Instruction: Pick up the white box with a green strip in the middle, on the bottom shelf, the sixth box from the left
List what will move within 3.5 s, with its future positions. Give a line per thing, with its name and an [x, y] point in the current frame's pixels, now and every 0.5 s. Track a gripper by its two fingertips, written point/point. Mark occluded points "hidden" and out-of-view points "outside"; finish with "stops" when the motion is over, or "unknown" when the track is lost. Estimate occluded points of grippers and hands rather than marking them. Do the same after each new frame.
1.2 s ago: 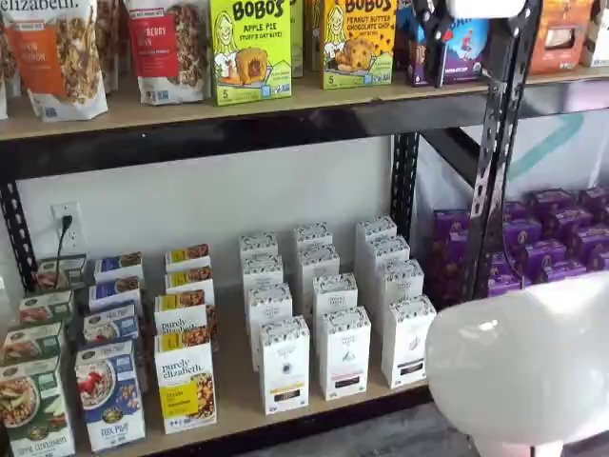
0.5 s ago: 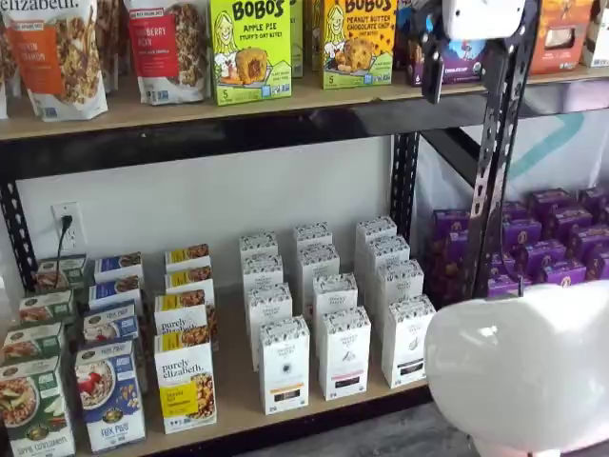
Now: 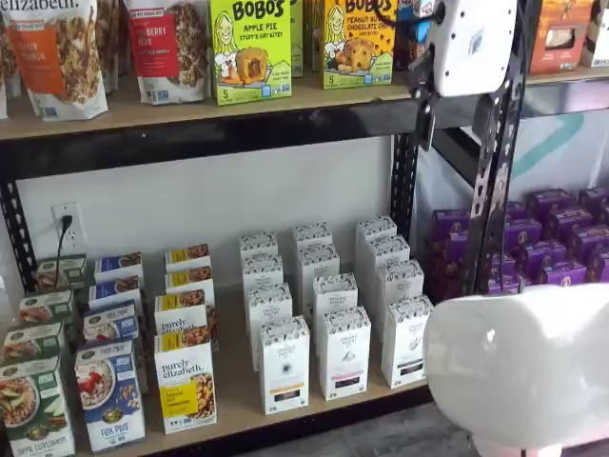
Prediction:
white gripper with black fingers: [424, 149]/[482, 148] [416, 197]/[469, 191] [406, 239]/[454, 229] [397, 279]/[443, 269] [386, 301]/[430, 293] [378, 317]/[420, 310] [380, 322]/[421, 315] [387, 324]/[428, 317]

